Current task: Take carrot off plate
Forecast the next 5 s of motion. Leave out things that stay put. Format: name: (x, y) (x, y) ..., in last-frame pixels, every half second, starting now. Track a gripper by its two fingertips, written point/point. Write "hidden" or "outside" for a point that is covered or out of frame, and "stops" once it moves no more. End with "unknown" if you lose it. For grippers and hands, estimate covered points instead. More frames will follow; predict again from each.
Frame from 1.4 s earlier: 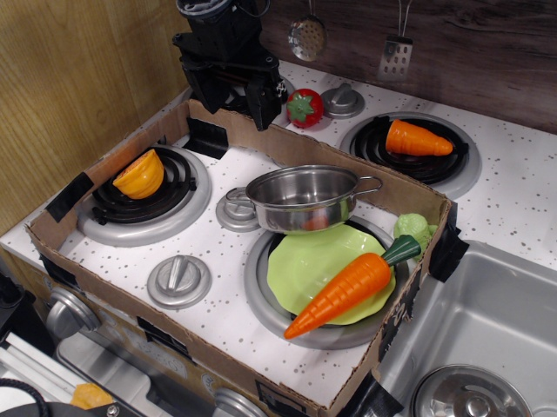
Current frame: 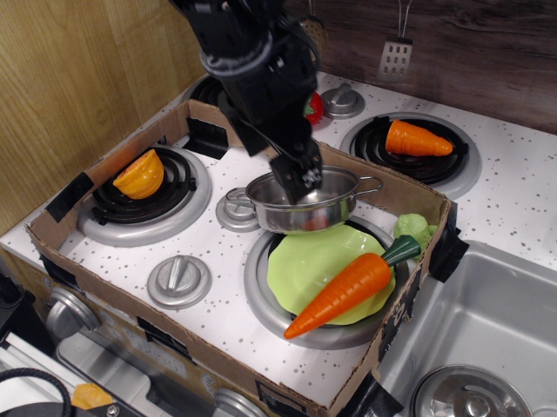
orange carrot with green stem: (352, 288) (352, 288) (352, 288) (352, 288) (349, 288) (347, 270) (309, 228) (233, 193) (177, 195) (146, 218) (144, 234)
black robot gripper: (252, 155)/(295, 202) (281, 205)/(334, 250) (310, 255)/(373, 297) (307, 283)/(366, 328) (313, 293)/(358, 329) (316, 279)/(359, 307) (278, 241)/(312, 270) (203, 203)/(223, 233) (147, 203)/(157, 235) (117, 226)/(125, 258) (116, 243)/(124, 276)

